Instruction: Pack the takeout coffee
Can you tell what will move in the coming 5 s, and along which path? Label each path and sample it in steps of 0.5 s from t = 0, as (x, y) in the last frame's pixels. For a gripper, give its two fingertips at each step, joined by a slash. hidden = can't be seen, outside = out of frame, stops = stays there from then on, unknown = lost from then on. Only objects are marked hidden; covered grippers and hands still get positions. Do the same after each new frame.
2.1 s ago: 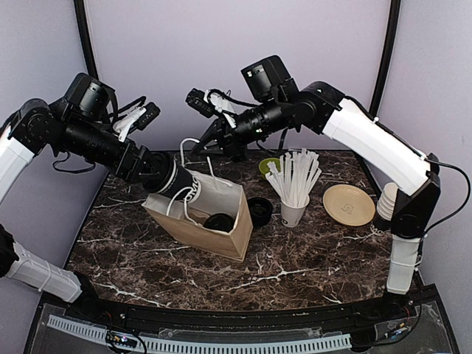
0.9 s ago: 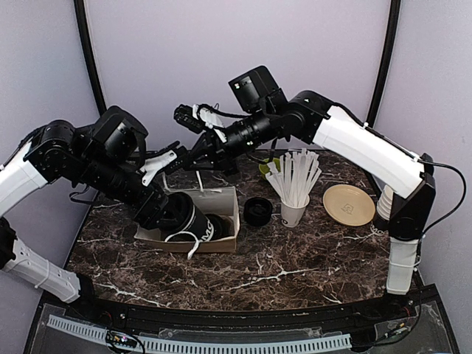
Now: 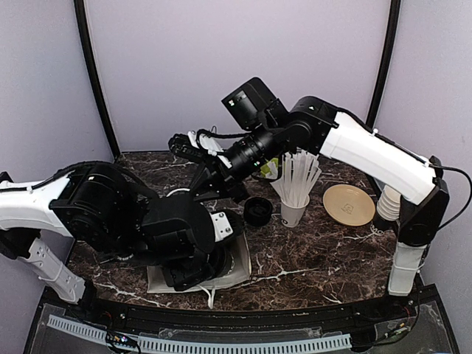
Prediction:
brown paper bag: (198, 254) (198, 249) (191, 246) (185, 245) (185, 248) (186, 250) (190, 248) (190, 246) (186, 244) (188, 241) (190, 240)
black lidded coffee cup with white lettering: (199, 260) (199, 245) (179, 240) (171, 242) (171, 244) (171, 244) (172, 243) (174, 241) (174, 237) (170, 235) (174, 234)
black lidded coffee cup: (219, 254) (218, 242) (212, 241) (210, 241) (211, 242) (212, 243) (211, 240) (210, 238) (208, 239) (209, 241) (212, 240)
left gripper: (184, 271)/(211, 254) (184, 254)/(213, 240) (165, 250)/(194, 235) (157, 250)/(186, 235) (157, 252)/(185, 237) (157, 252)/(186, 237) (158, 252)/(187, 237) (160, 251)/(188, 235) (162, 249)/(187, 230) (163, 249)/(180, 225) (167, 248)/(184, 225)
right gripper: (190, 199)/(190, 195) (187, 200)/(188, 196) (189, 201)/(190, 198) (191, 206)/(192, 203) (193, 212)/(193, 208) (193, 215)/(193, 212) (189, 215)/(189, 211) (186, 213)/(186, 210) stops

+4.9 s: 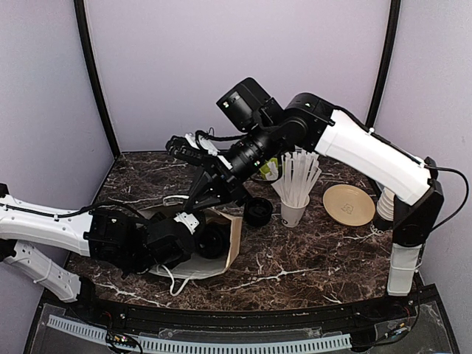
brown paper bag: (190, 240) (192, 238) (192, 236) (192, 237) (194, 237) (196, 234) (197, 230) (199, 226) (200, 224) (199, 225) (203, 228)
black lidded coffee cup with white lettering: (174, 235) (176, 232) (176, 232) (175, 232) (176, 232) (179, 231) (181, 229) (183, 227) (184, 226) (184, 227) (187, 230)
black lidded coffee cup: (212, 240) (212, 237) (212, 237) (210, 238) (213, 239) (216, 238) (216, 235) (216, 233) (216, 232) (216, 234) (215, 236)
left gripper: (167, 249)/(184, 225) (170, 247)/(184, 222) (171, 247)/(182, 220) (169, 247)/(180, 220) (171, 247)/(182, 220) (173, 246)/(185, 220) (175, 244)/(187, 218) (176, 242)/(189, 216) (177, 241)/(190, 215) (177, 242)/(190, 216) (180, 242)/(193, 218)
right gripper: (185, 211)/(185, 207) (189, 217)/(189, 213) (189, 222)/(189, 218) (189, 224)/(189, 220) (189, 224)/(189, 220) (195, 207)/(195, 204) (205, 181)/(207, 177) (212, 182)/(212, 178) (207, 199)/(207, 196) (201, 203)/(201, 199) (200, 205)/(200, 201)

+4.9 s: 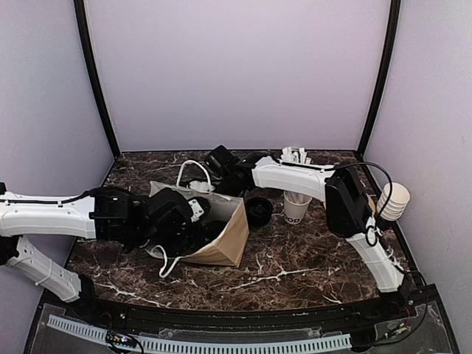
brown paper bag: (200, 226) (209, 232) (211, 231) (213, 230) (216, 238) (212, 236) (225, 225) (230, 221) (230, 221) (227, 218) (226, 218)
black lidded coffee cup with white lettering: (184, 229) (192, 233) (196, 231) (201, 230) (203, 234) (204, 224) (212, 203) (212, 196) (210, 193) (194, 142) (140, 177)
black lidded coffee cup: (215, 236) hidden hidden (230, 240) hidden (232, 250) hidden hidden hidden hidden hidden
left gripper: (178, 243)/(190, 217) (184, 241)/(199, 218) (187, 236)/(203, 215) (192, 234)/(208, 215) (193, 237)/(209, 217) (188, 223)/(204, 204) (199, 207)/(211, 186) (201, 202)/(212, 180) (199, 198)/(210, 177) (183, 147)/(186, 125) (134, 181)/(146, 165)
right gripper: (199, 205)/(199, 201) (203, 198)/(203, 194) (207, 167)/(209, 159) (229, 131)/(236, 111) (235, 127)/(242, 106) (234, 131)/(241, 110) (238, 138)/(244, 119) (241, 150)/(247, 129) (240, 175)/(242, 166) (236, 177)/(238, 174) (250, 159)/(255, 132)

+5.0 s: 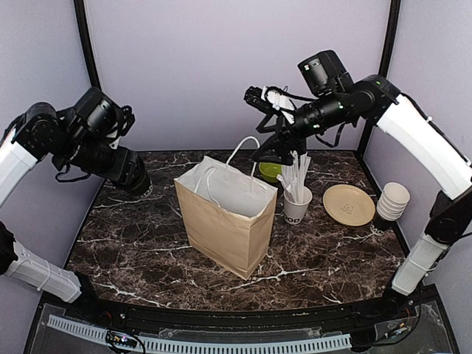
black lidded coffee cup with white lettering: (136, 180) (141, 247) (155, 254) (178, 265) (178, 268) (178, 266) (187, 259) (199, 252) (233, 235) (245, 207) (247, 206)
left gripper: (130, 184)/(143, 168) (133, 244)/(152, 236) (144, 246)/(159, 233) (148, 246)/(165, 236) (168, 277)/(175, 256) (170, 281)/(176, 257) (176, 281)/(183, 255) (190, 271)/(190, 245) (225, 263)/(216, 228) (243, 241)/(226, 206) (246, 239)/(228, 206)
right gripper: (251, 158)/(257, 129) (231, 207)/(224, 169) (209, 245)/(201, 210) (218, 243)/(207, 207) (272, 198)/(258, 158) (281, 200)/(266, 158) (281, 202)/(264, 161) (280, 206)/(263, 168) (287, 207)/(268, 169) (283, 210)/(261, 173) (269, 211)/(253, 174)

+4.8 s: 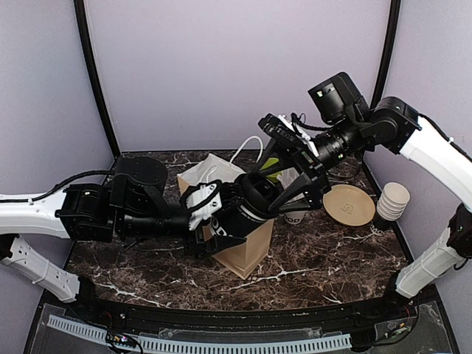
black lidded coffee cup with white lettering: (248, 206) (246, 206) (212, 238) (202, 277) (203, 281) stops
left gripper: (246, 240)/(229, 206) (246, 238)/(228, 206) (173, 201)/(148, 167) (143, 179)/(115, 157) (152, 197)/(126, 171) (162, 221)/(141, 192) (171, 261)/(176, 240) (184, 286)/(200, 266) (191, 290)/(206, 269) (191, 288)/(208, 268) (192, 284)/(209, 265)
right gripper: (271, 211)/(254, 174) (266, 210)/(251, 175) (227, 250)/(206, 217) (212, 286)/(191, 265) (213, 289)/(192, 269) (216, 289)/(198, 265) (249, 259)/(236, 225) (277, 228)/(264, 183) (287, 214)/(272, 166) (285, 216)/(270, 170) (282, 202)/(273, 161)

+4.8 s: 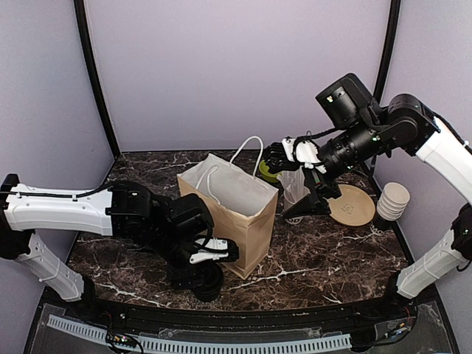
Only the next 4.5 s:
black lidded coffee cup with white lettering: (206, 282) (205, 279) (197, 269) (168, 228) (120, 201) (83, 209) (78, 214) (78, 214) (78, 215) (85, 201)
left gripper: (193, 286)/(209, 267) (191, 281)/(209, 262) (181, 269)/(200, 250) (149, 232)/(163, 212) (126, 200)/(139, 187) (109, 190)/(121, 178) (80, 190)/(98, 186) (69, 202)/(94, 204) (66, 210)/(92, 216) (71, 198)/(97, 200)
right gripper: (284, 216)/(269, 171) (279, 180)/(278, 144) (269, 153)/(276, 130) (242, 152)/(243, 147) (227, 162)/(228, 157) (235, 170)/(236, 152) (248, 173)/(249, 143) (253, 173)/(252, 142) stops

